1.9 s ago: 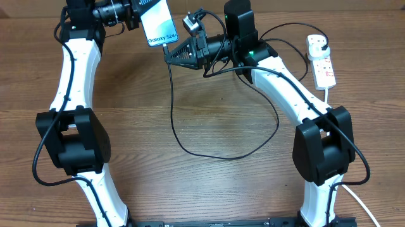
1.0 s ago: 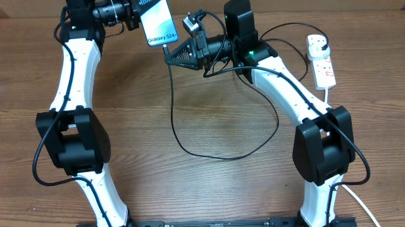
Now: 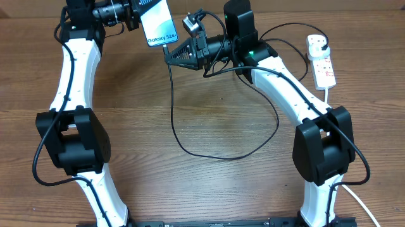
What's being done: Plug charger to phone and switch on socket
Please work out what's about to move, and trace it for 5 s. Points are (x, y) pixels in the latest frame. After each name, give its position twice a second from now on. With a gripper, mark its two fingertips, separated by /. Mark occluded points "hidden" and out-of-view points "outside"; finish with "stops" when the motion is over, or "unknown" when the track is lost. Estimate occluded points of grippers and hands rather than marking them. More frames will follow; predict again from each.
Galaxy smartphone with blue screen: (157, 20) (157, 20) (157, 20) (157, 20) (158, 20) (159, 20) (159, 20) (160, 21) (160, 23) (154, 30) (154, 52)
robot's left gripper: outside outside outside outside outside outside outside outside (167, 2)/(167, 2) (154, 6)/(154, 6) (160, 44)/(160, 44)
robot's right gripper: (167, 61)/(167, 61) (167, 61)/(167, 61) (167, 62)/(167, 62) (167, 62)/(167, 62) (167, 61)/(167, 61) (167, 61)/(167, 61) (168, 60)/(168, 60) (169, 59)/(169, 59) (169, 56)/(170, 58) (171, 52)/(174, 57) (180, 65)/(187, 71)

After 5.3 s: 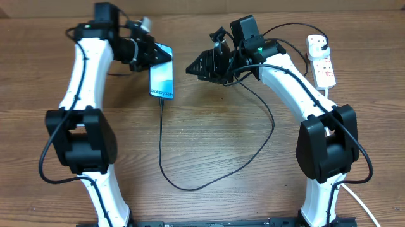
Galaxy smartphone with blue screen: (161, 71) (168, 87) (168, 91) (165, 90) (165, 92) (166, 94) (169, 94) (166, 94) (169, 95) stops
robot's left gripper: (170, 60)/(170, 60) (177, 78)/(177, 78) (173, 81)/(174, 81) (170, 81)/(170, 81) (169, 83)/(169, 83) (167, 85)/(171, 83) (165, 86)/(170, 83) (160, 87)/(166, 84) (157, 87)/(165, 83) (156, 87)/(164, 83) (135, 71)/(144, 67)
robot's right gripper: (190, 72)/(200, 77) (197, 76)/(211, 80) (199, 77)/(213, 80) stops

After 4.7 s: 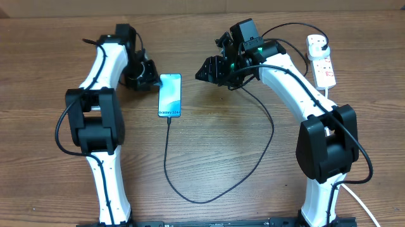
robot's left gripper: (148, 87)/(157, 83) (128, 60)/(138, 56) (113, 40)/(125, 36) (110, 47)/(134, 41) (106, 48)/(139, 40) stops
robot's right gripper: (198, 77)/(213, 80) (210, 74)/(223, 77) (286, 45)/(300, 54) (332, 44)/(350, 56) (335, 51)/(354, 65) (337, 55)/(355, 70) (334, 58)/(353, 72) (332, 61)/(350, 74) (332, 59)/(351, 72) stops

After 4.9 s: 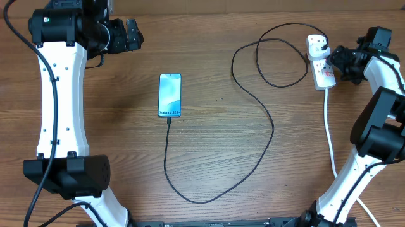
robot's right gripper: (330, 58)/(348, 71) (330, 58)/(348, 71) (329, 58)/(348, 71) (327, 60)/(346, 72) (328, 59)/(346, 72) (328, 59)/(346, 72) (328, 59)/(346, 72) (328, 59)/(346, 73) (332, 51)/(352, 64) (337, 50)/(357, 63) (333, 53)/(352, 66)

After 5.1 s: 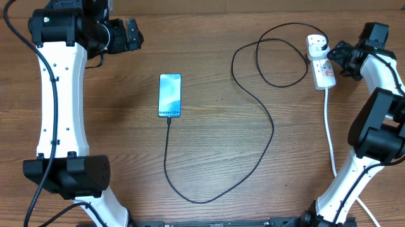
robot's right gripper: (333, 54)/(351, 67) (332, 55)/(350, 68) (330, 57)/(348, 70) (329, 57)/(347, 71) (329, 58)/(346, 72) (328, 59)/(345, 74) (331, 64)/(348, 77) (348, 35)/(370, 49) (310, 56)/(342, 66) (303, 90)/(340, 101) (309, 67)/(346, 76)

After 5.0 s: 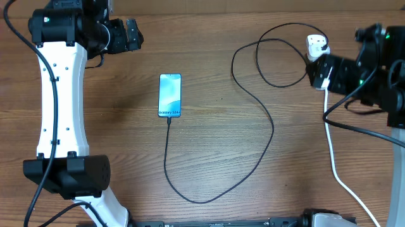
robot's left gripper: (106, 48)/(139, 40) (106, 48)/(139, 40) (105, 48)/(138, 40) (105, 48)/(138, 40) (105, 48)/(138, 40) (105, 48)/(138, 40) (105, 48)/(138, 40) (105, 49)/(139, 42) (93, 65)/(131, 62) (100, 112)/(136, 112) (106, 125)/(141, 127)
robot's right gripper: (309, 67)/(346, 76) (317, 74)/(357, 77) (297, 113)/(332, 112) (291, 123)/(323, 120) (289, 126)/(321, 125) stops

